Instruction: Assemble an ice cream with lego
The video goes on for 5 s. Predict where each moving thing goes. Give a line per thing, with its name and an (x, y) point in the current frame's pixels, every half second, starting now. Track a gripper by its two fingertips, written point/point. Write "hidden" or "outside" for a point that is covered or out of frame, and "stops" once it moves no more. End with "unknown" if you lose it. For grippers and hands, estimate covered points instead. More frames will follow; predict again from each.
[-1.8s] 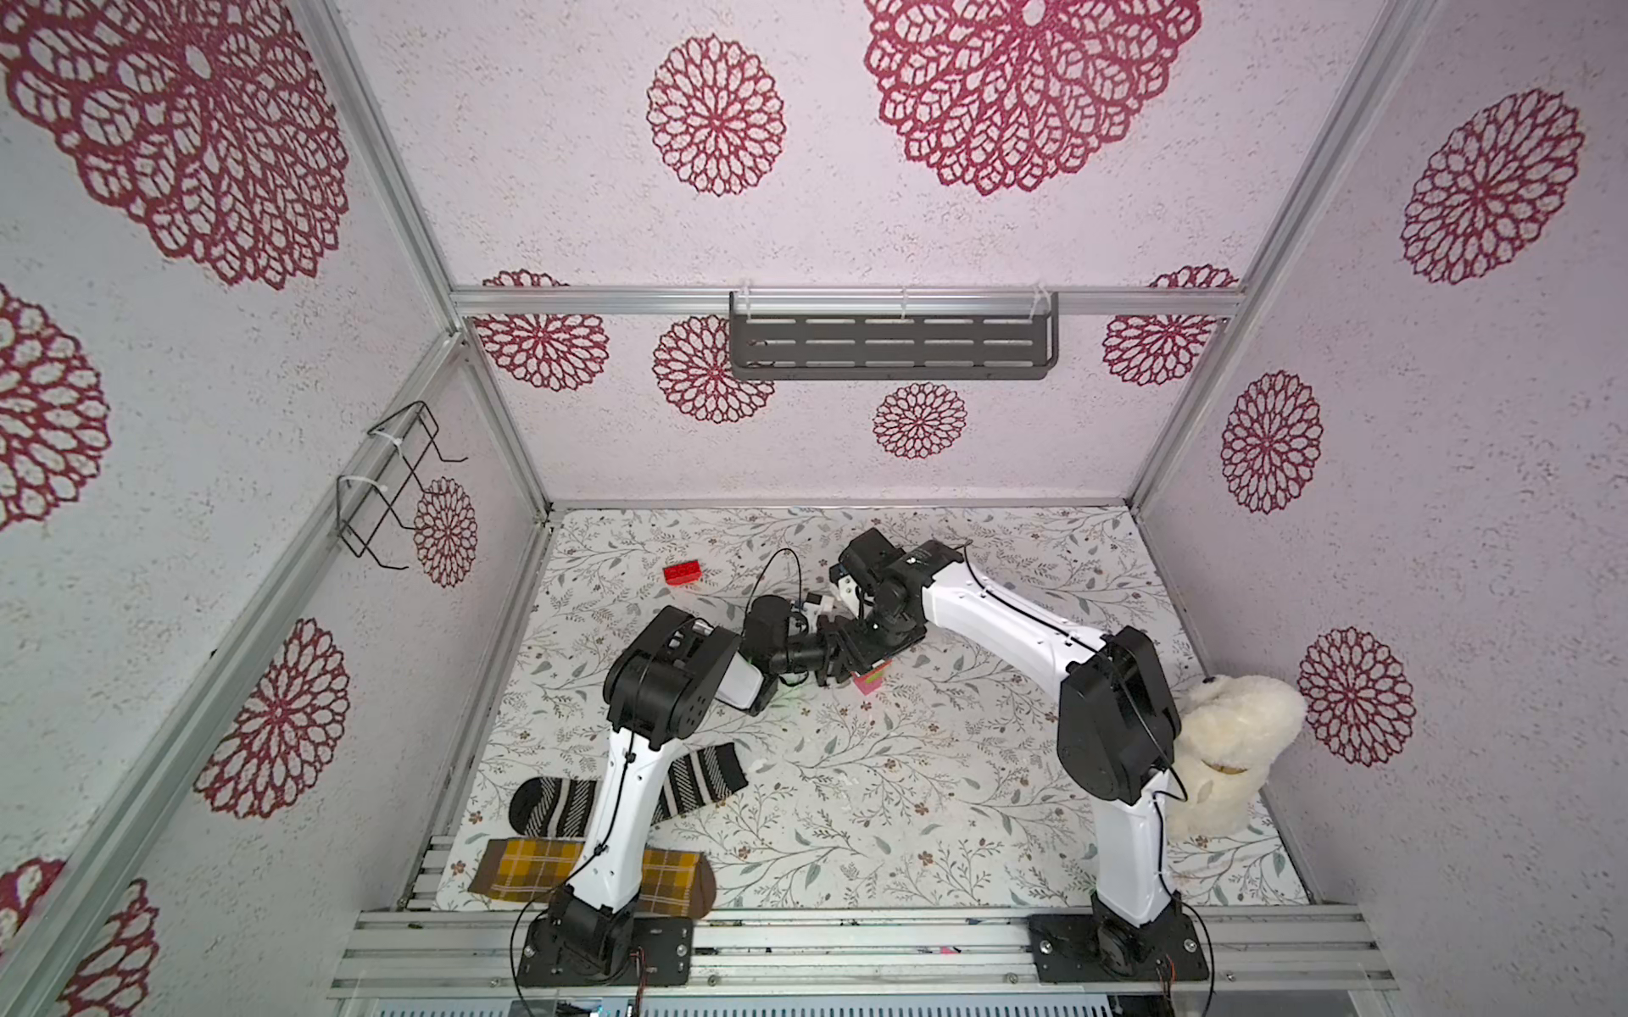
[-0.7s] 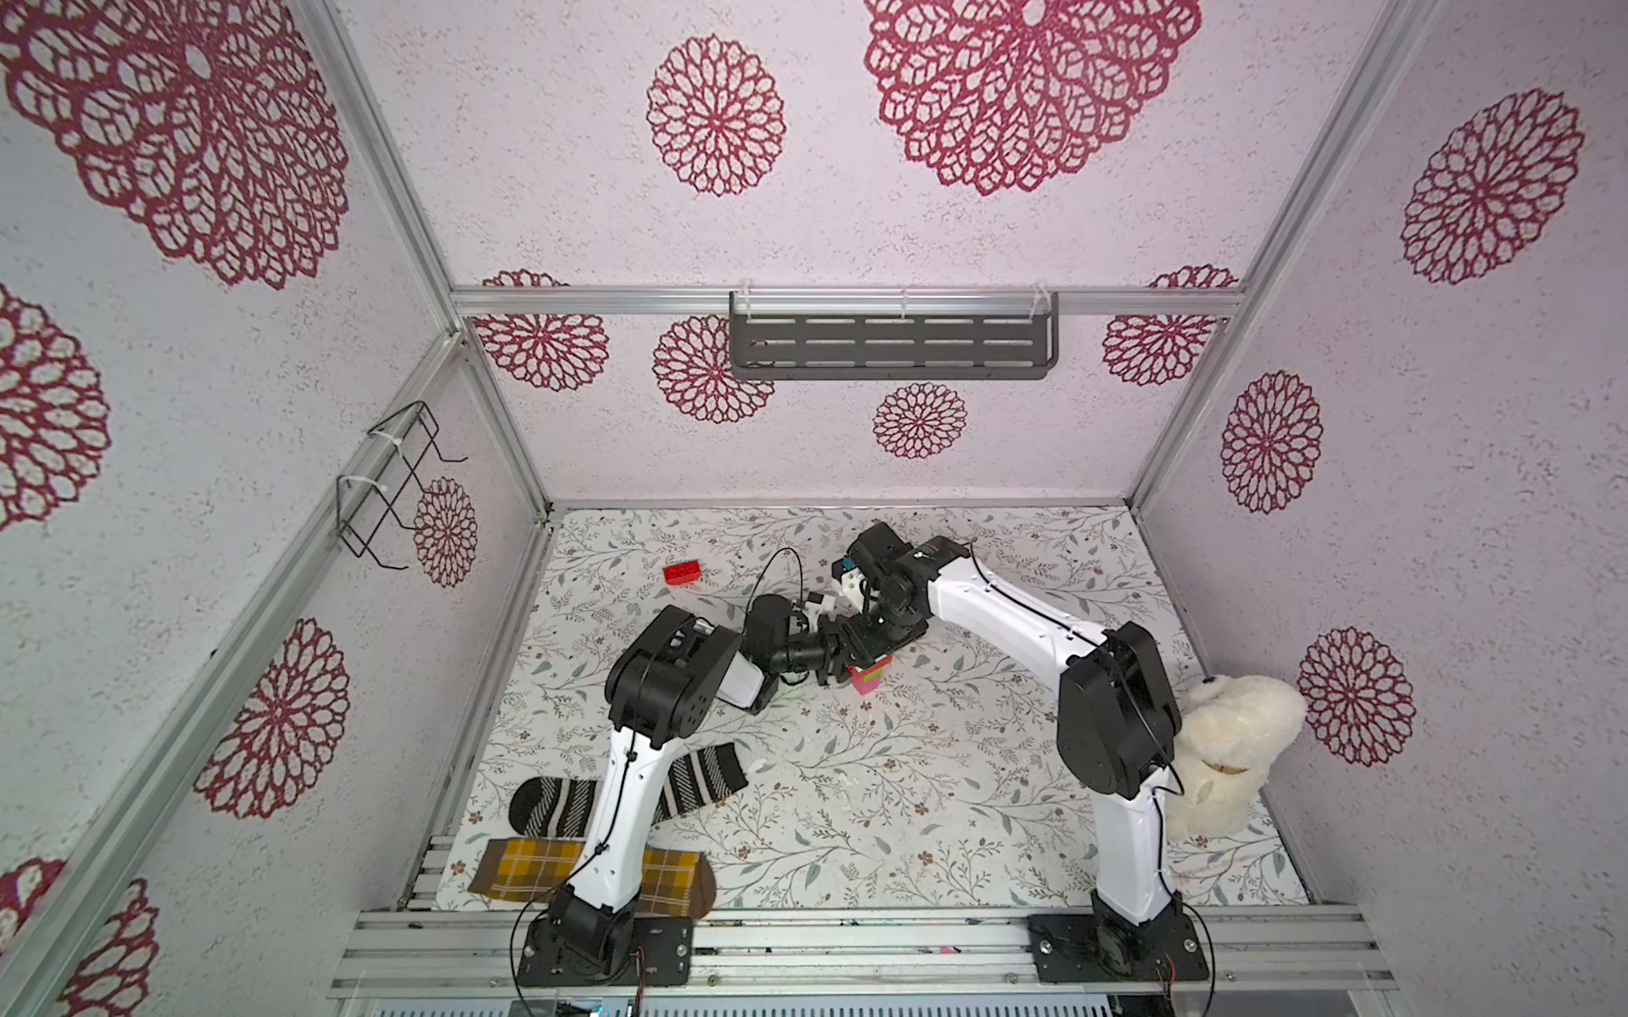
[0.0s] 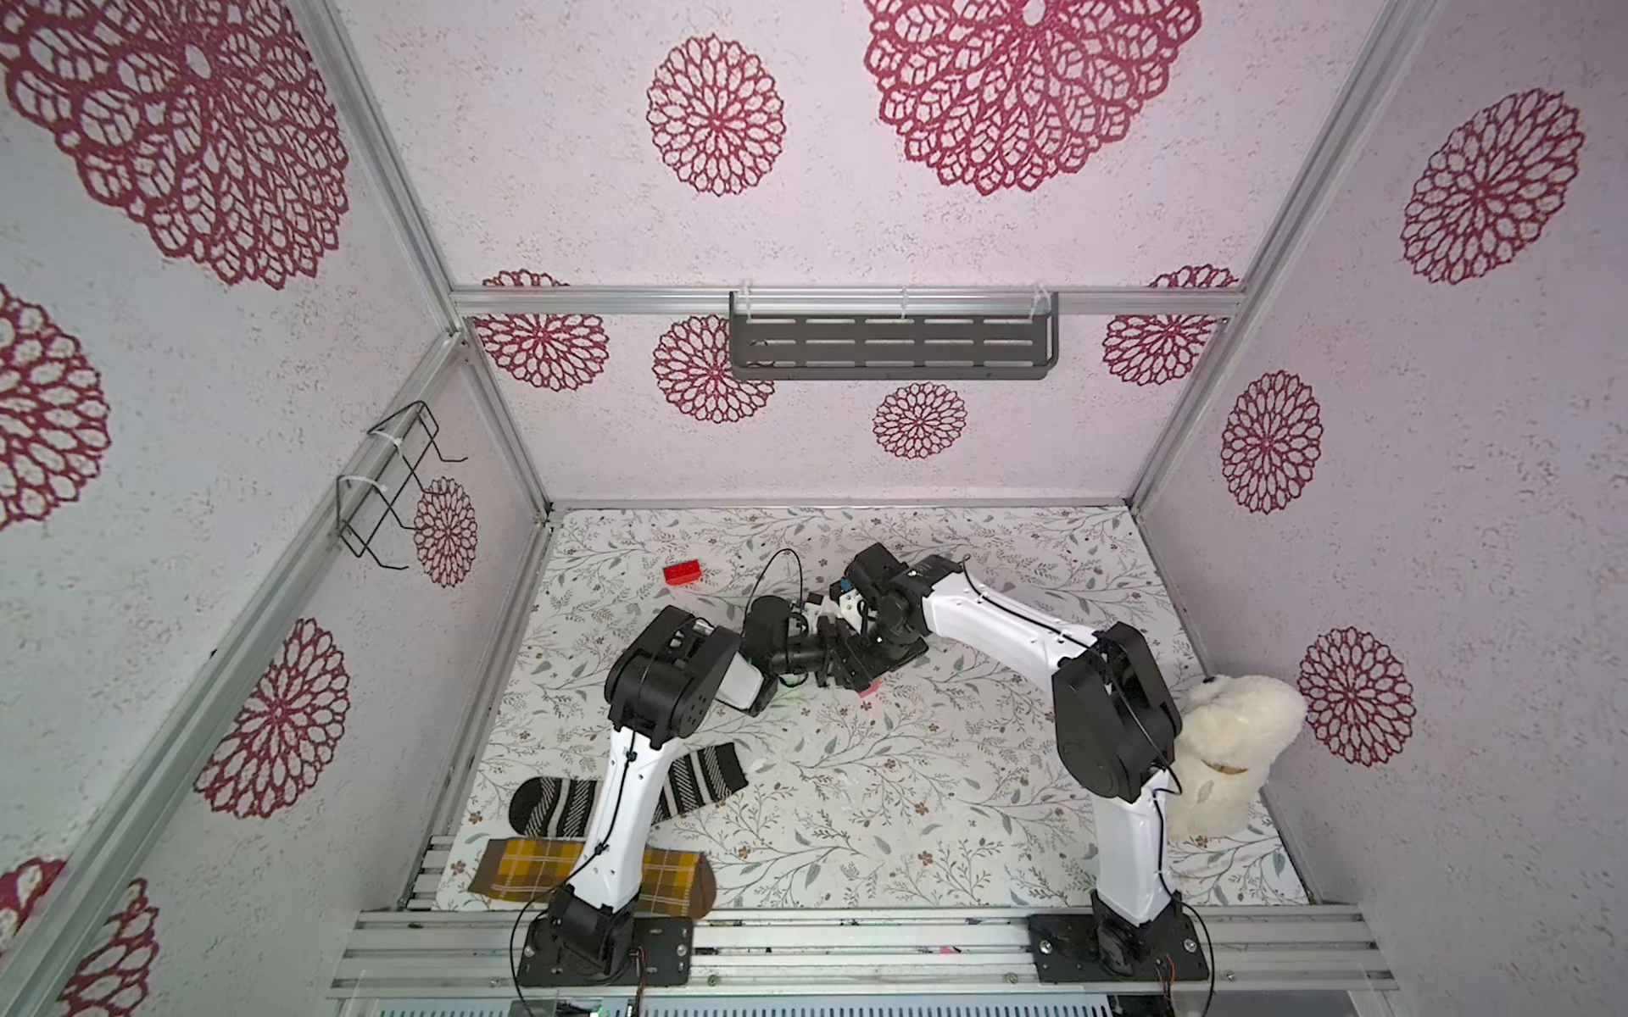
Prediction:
robot's left gripper: (875, 657)/(882, 636) (868, 655)/(878, 629) (833, 647)/(851, 617) (808, 606)/(836, 594) (865, 632)/(873, 634) (866, 647)/(873, 649) stops
robot's right gripper: (846, 683)/(887, 659) (834, 678)/(883, 652) (842, 659)/(890, 639) (877, 638)/(914, 634) (909, 646)/(927, 647) (902, 648)/(916, 651) (895, 651)/(909, 654) (888, 634)/(902, 635) stops

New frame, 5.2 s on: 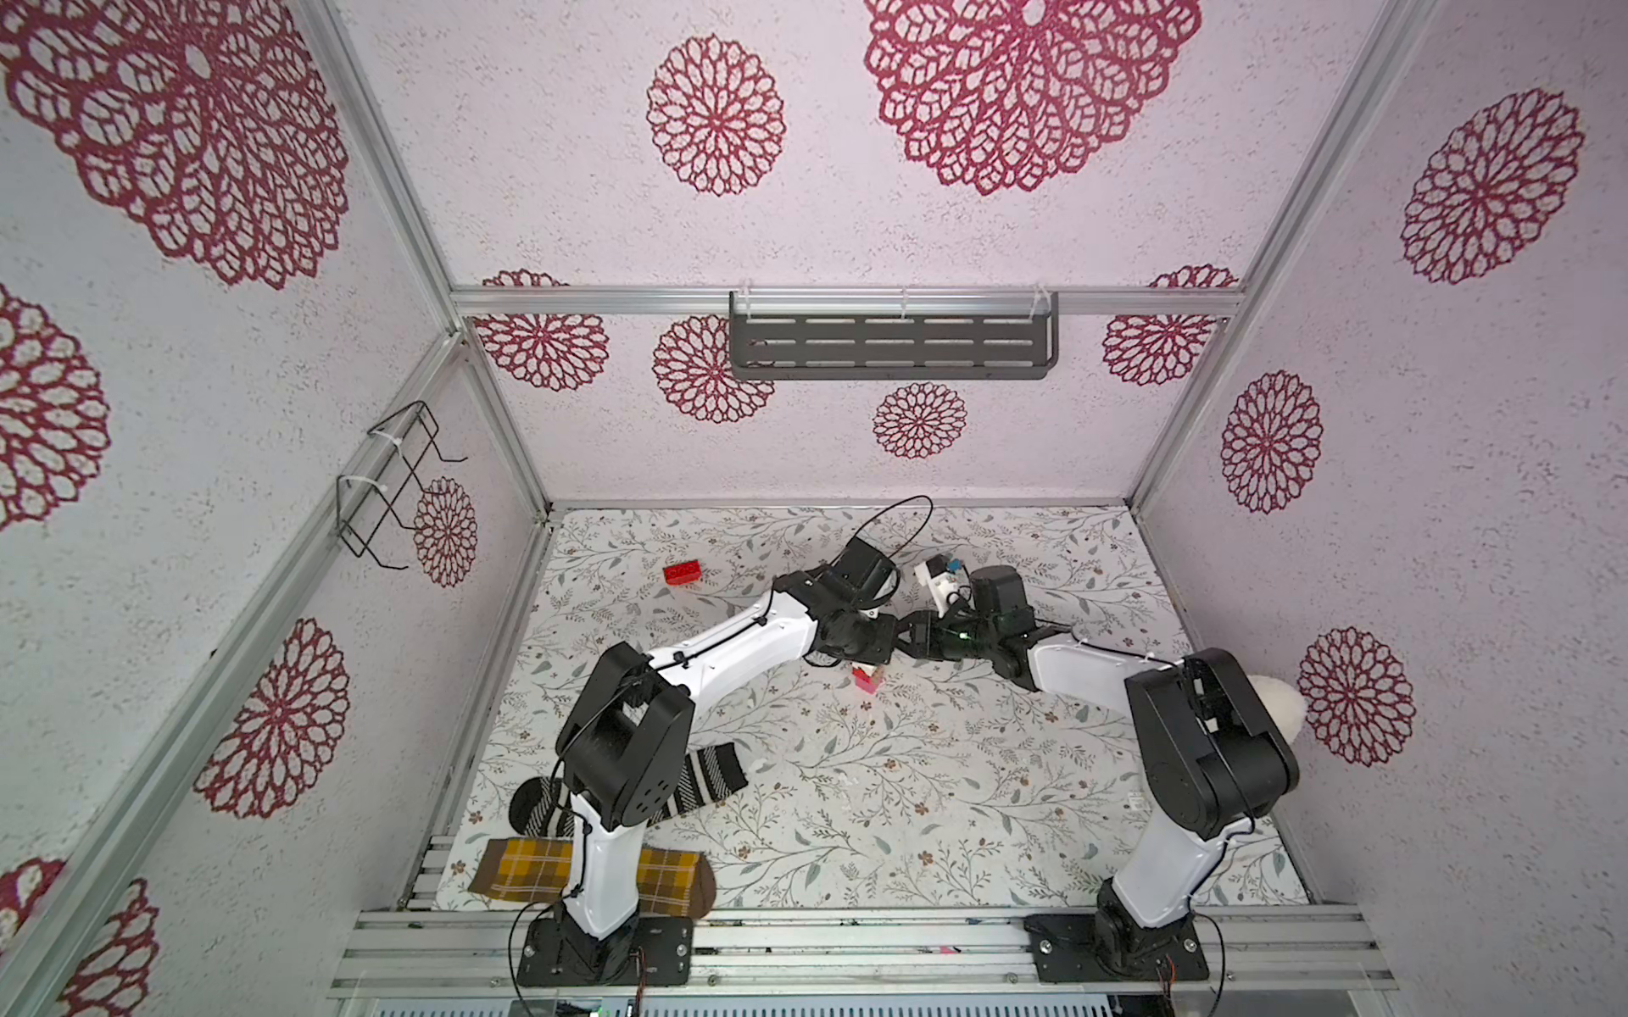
multicolored lego stack: (865, 671) (858, 676) (855, 679) (852, 684) (845, 666) (845, 663) (845, 663) (847, 669) (842, 669) (822, 681) (823, 688)
robot's left gripper: (873, 648)/(885, 650) (866, 646)/(880, 647) (857, 637)/(873, 637) (846, 652)/(862, 652) (838, 637)/(856, 636) (759, 644)/(795, 624) (748, 646)/(778, 619) (771, 648)/(795, 624) (795, 641)/(818, 622) (773, 654)/(797, 635) (790, 670)/(819, 657)
robot's right gripper: (880, 636)/(888, 637) (875, 636)/(881, 637) (880, 648)/(887, 649) (870, 634)/(878, 634) (874, 623)/(889, 623) (841, 650)/(882, 636) (822, 658)/(854, 641) (838, 685)/(851, 674) (824, 680)/(834, 665) (801, 692)/(809, 676) (801, 697)/(808, 681)

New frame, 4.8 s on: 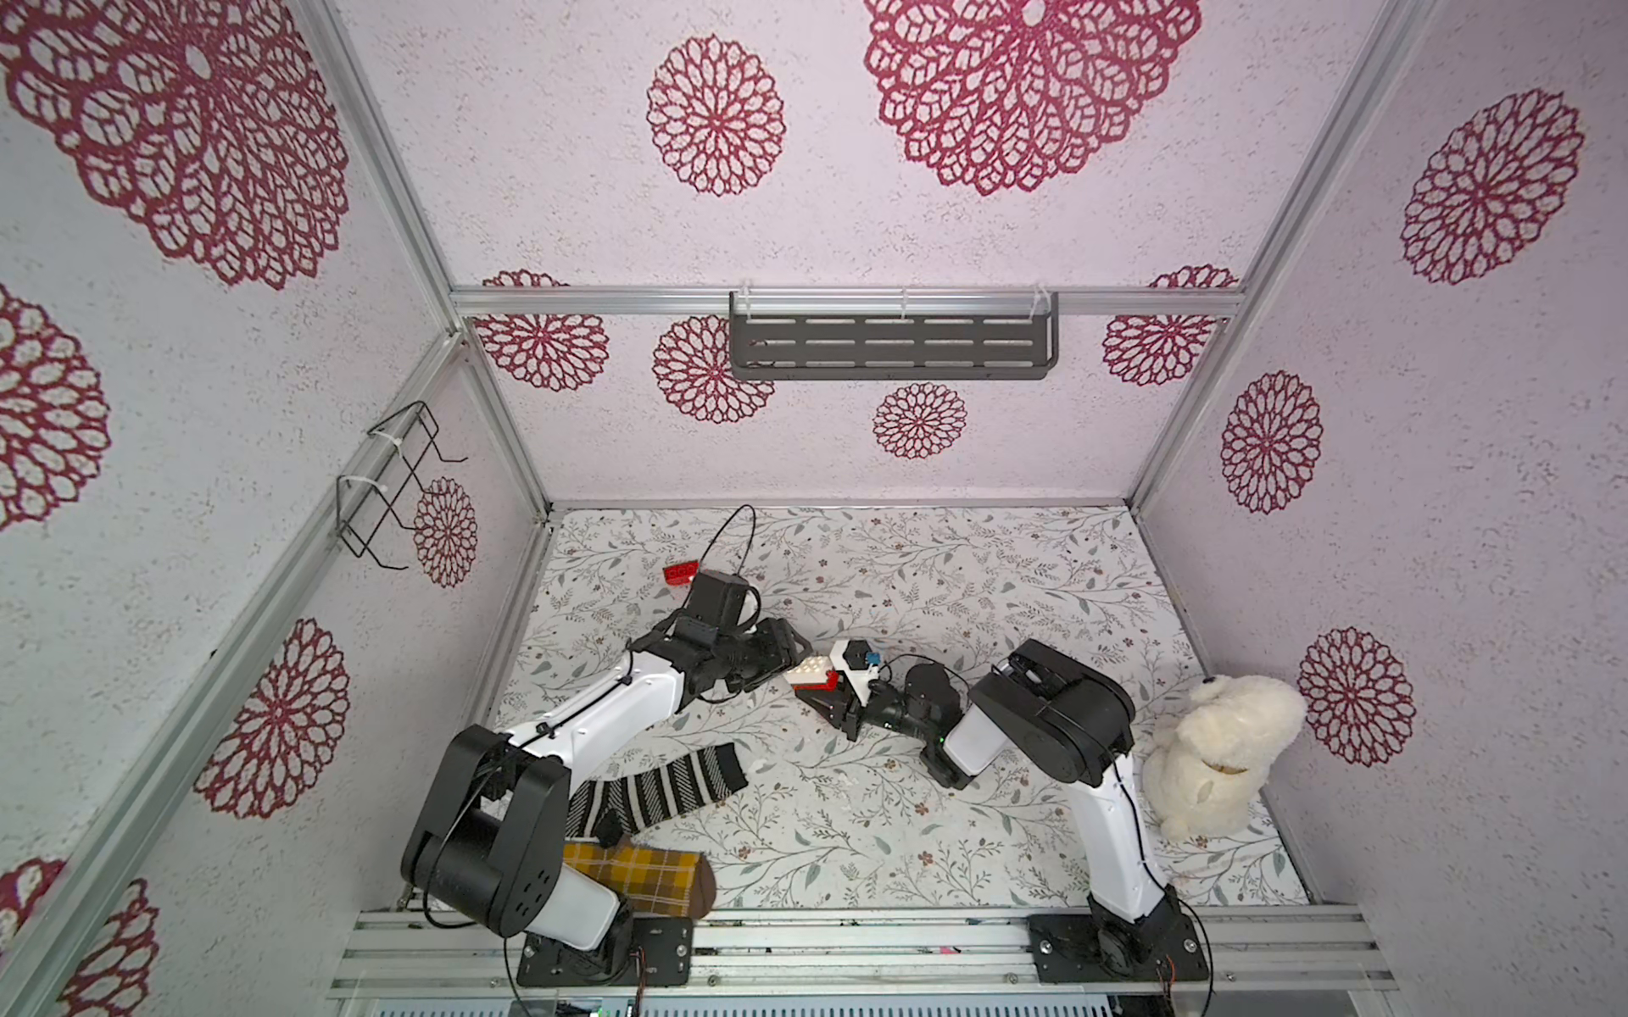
multicolored lego stack: (819, 684) (829, 694) (846, 703) (860, 711) (871, 717) stops
robot's left gripper: (784, 664)/(811, 648) (798, 677)/(827, 665) (824, 683)/(853, 674) (837, 691)/(869, 685) (847, 690)/(880, 688) (849, 694)/(883, 693) (821, 671)/(865, 666) (831, 694)/(867, 683) (840, 708)/(871, 699) (843, 704)/(871, 697) (826, 707)/(862, 698)
robot's right gripper: (797, 691)/(805, 674) (806, 704)/(816, 685) (814, 708)/(830, 680) (828, 725)/(851, 688) (850, 726)/(875, 688) (862, 712)/(885, 675) (878, 662)/(894, 655) (882, 693)/(892, 705) (876, 707)/(884, 715) (872, 705)/(878, 709) (863, 697)/(878, 703)

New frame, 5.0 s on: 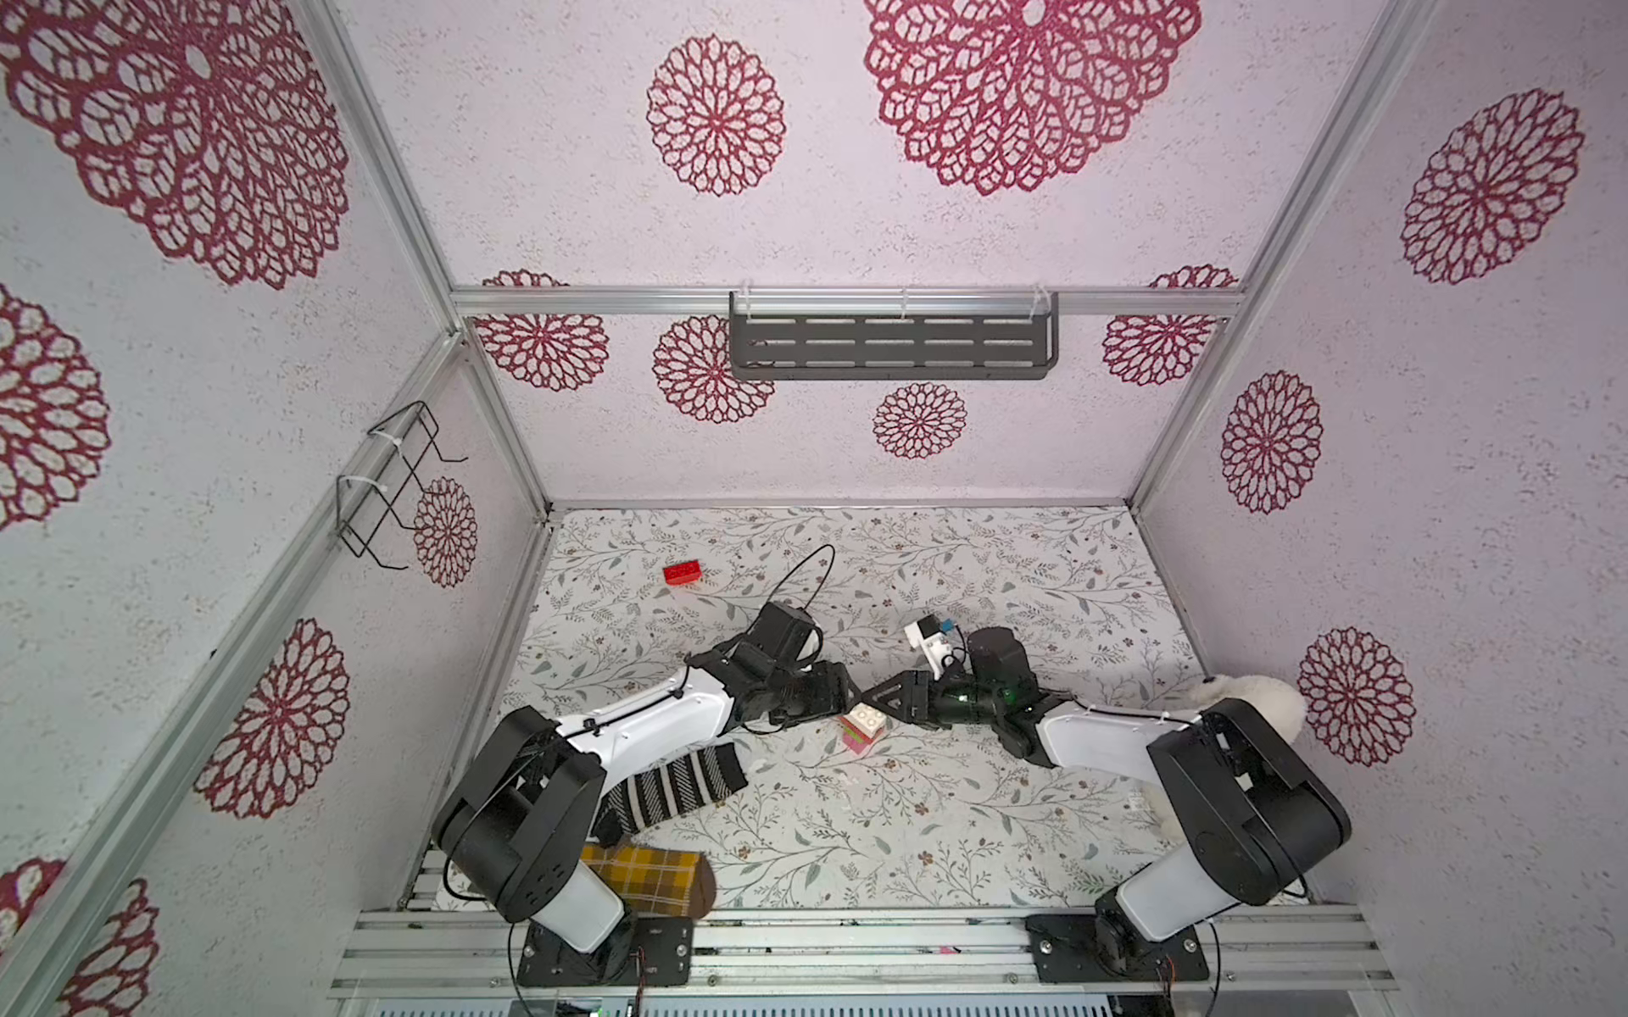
robot's left gripper: (826, 707)/(862, 698) (819, 697)/(859, 688) (815, 741)/(854, 725) (835, 726)/(865, 703) (852, 721)/(868, 704) (850, 718)/(858, 709) (849, 714)/(856, 706) (845, 715)/(856, 703) (830, 708)/(852, 693) (764, 626)/(811, 593) (648, 584)/(704, 561)
robot's right gripper: (863, 697)/(878, 703) (865, 674)/(882, 676) (859, 696)/(877, 696) (861, 704)/(874, 706) (867, 700)/(874, 702) (862, 699)/(869, 701) (858, 694)/(866, 695) (854, 697)/(868, 698) (848, 669)/(866, 672) (888, 619)/(920, 620) (919, 648)/(960, 634)

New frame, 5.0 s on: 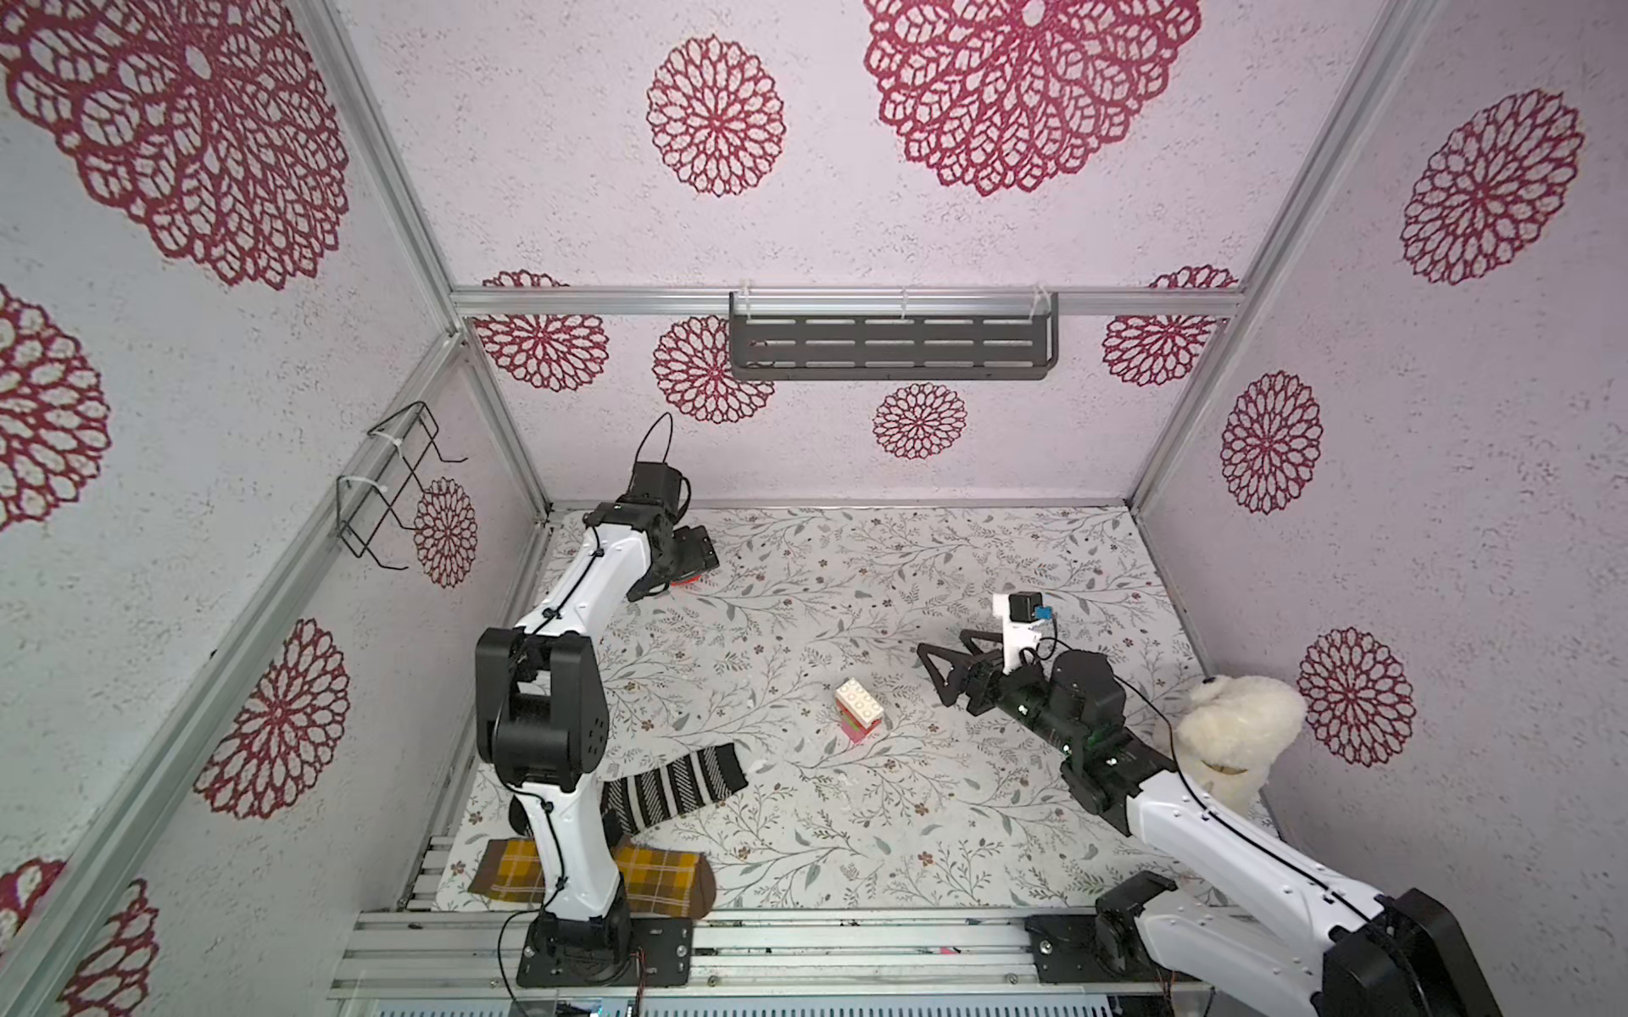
red lego brick: (682, 572) (682, 572) (682, 572) (683, 573) (731, 553) (824, 552) (870, 620) (883, 648) (884, 641) (881, 632) (863, 629)
robot's left gripper: (648, 584)/(704, 561) (639, 551)/(693, 543) (659, 570)/(711, 560) (670, 581)/(705, 572) (697, 581)/(729, 563) (874, 557)/(893, 530) (872, 624)/(889, 602) (886, 655)/(904, 634) (891, 650)/(907, 629) (881, 643)/(899, 617) (768, 628)/(808, 604)
robot's right gripper: (919, 648)/(960, 634) (914, 647)/(955, 628) (911, 648)/(952, 629) (912, 648)/(952, 629) (909, 649)/(947, 630) (904, 667)/(929, 635) (905, 672)/(922, 630) (888, 658)/(901, 619) (880, 652)/(888, 625) (875, 644)/(881, 623) (848, 644)/(861, 634)

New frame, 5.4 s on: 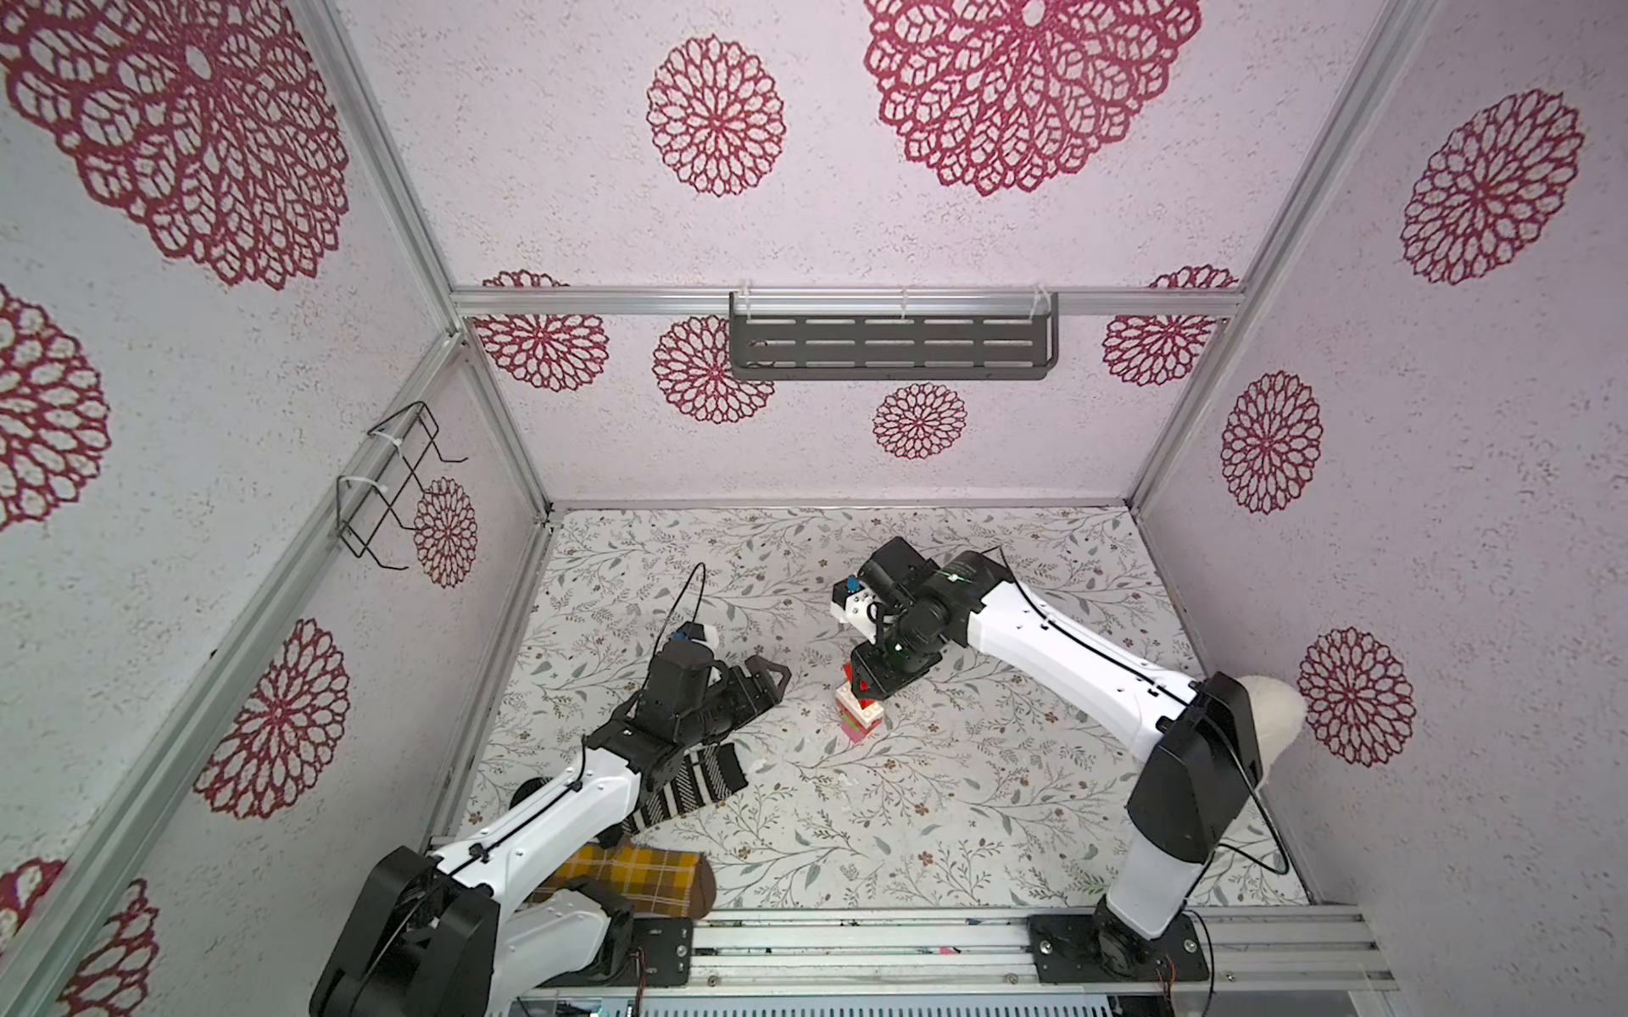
multicolored lego stack: (860, 709) (846, 725) (831, 743) (827, 755) (827, 755) (829, 750) (831, 745) (826, 743) (810, 745) (798, 747) (814, 742)
red lego brick: (857, 681) (861, 692) (861, 701) (862, 696) (885, 681) (886, 681) (887, 681) (893, 682) (905, 683) stops
robot's left gripper: (750, 699)/(790, 673) (781, 707)/(815, 682) (794, 706)/(826, 680) (796, 708)/(828, 681) (781, 745)/(841, 750) (767, 761)/(823, 781) (789, 747)/(827, 764) (814, 759)/(834, 766) (825, 732)/(850, 733) (792, 768)/(818, 761) (821, 760)/(845, 754)
robot's right gripper: (856, 692)/(874, 682) (856, 701)/(874, 689) (852, 704)/(870, 692) (846, 702)/(864, 690) (890, 692)/(908, 682) (887, 693)/(904, 683) (884, 695)/(901, 685) (885, 692)/(902, 682) (903, 698)/(919, 689) stops

